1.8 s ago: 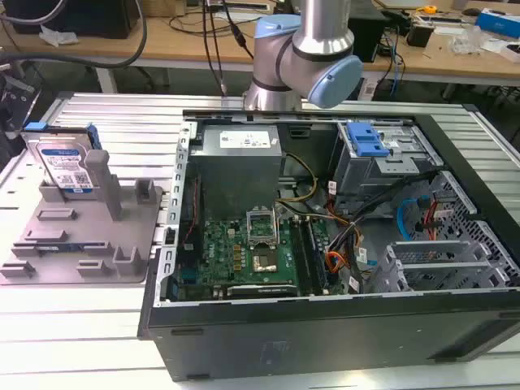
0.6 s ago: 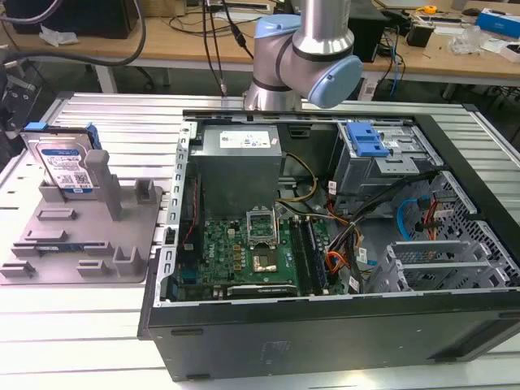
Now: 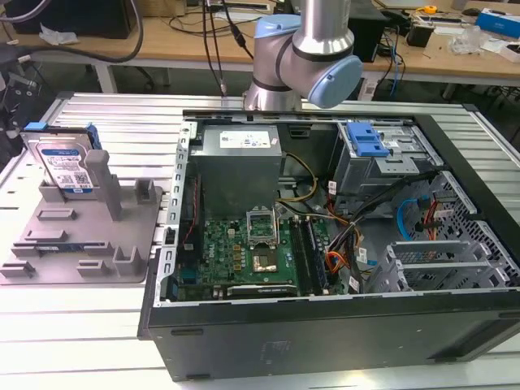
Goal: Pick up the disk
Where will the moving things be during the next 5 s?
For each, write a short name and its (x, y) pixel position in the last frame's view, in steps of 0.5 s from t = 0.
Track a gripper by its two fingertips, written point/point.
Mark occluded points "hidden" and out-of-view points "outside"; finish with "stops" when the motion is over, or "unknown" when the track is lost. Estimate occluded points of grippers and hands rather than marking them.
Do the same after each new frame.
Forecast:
black robot gripper: (16, 141)/(0, 161) (20, 149)/(0, 159) (27, 150)/(0, 159) (37, 147)/(0, 161) (37, 147)/(0, 163) (37, 147)/(0, 165) (36, 147)/(0, 167) (36, 147)/(0, 169) (35, 147)/(0, 171) (34, 147)/(3, 173) (34, 147)/(8, 175)

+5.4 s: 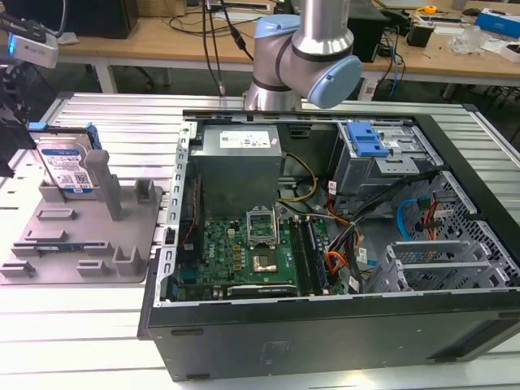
black robot gripper: (34, 148)/(11, 175) (35, 148)/(12, 176) (36, 146)/(14, 174) (37, 144)/(15, 171) (37, 138)/(17, 163) (37, 133)/(19, 154) (37, 128)/(21, 146) (37, 122)/(22, 137) stops

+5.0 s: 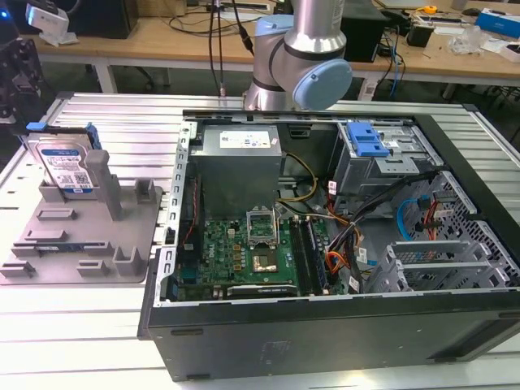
black robot gripper: (39, 121)/(25, 136) (42, 121)/(28, 137) (45, 122)/(30, 139) (46, 124)/(31, 141) (48, 126)/(33, 143) (50, 128)/(34, 145) (50, 132)/(39, 148) (50, 134)/(40, 148) (50, 135)/(42, 149) stops

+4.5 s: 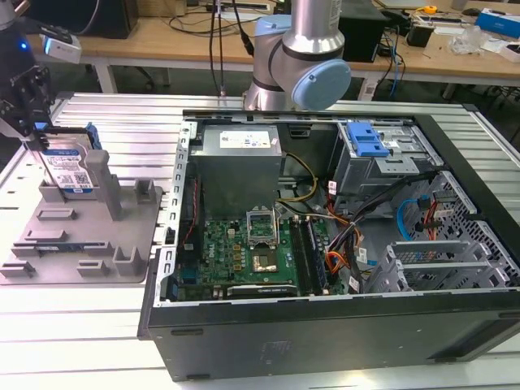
hard disk in blue caddy: (71, 163) (71, 163) (71, 162) (71, 162) (71, 162) (71, 162) (70, 158) (67, 152) (58, 135) (49, 118) (35, 87)
black robot gripper: (50, 136)/(43, 149) (50, 137)/(44, 151) (50, 139)/(45, 151) (50, 140)/(45, 151) (50, 140)/(45, 151) (50, 140)/(45, 151) (48, 136)/(43, 148) (44, 129)/(39, 141) (32, 109)/(27, 120) (20, 89)/(15, 100) (0, 49)/(0, 59)

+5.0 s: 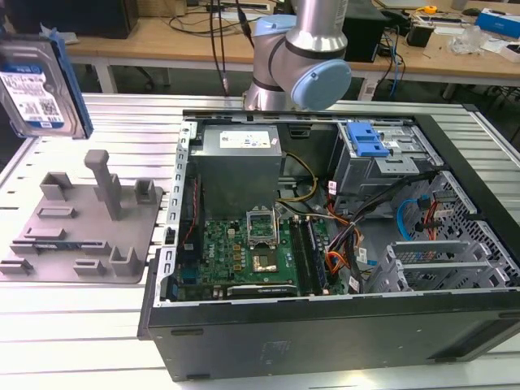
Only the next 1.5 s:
hard disk in blue caddy: (35, 87) (25, 65) (18, 50) (13, 40)

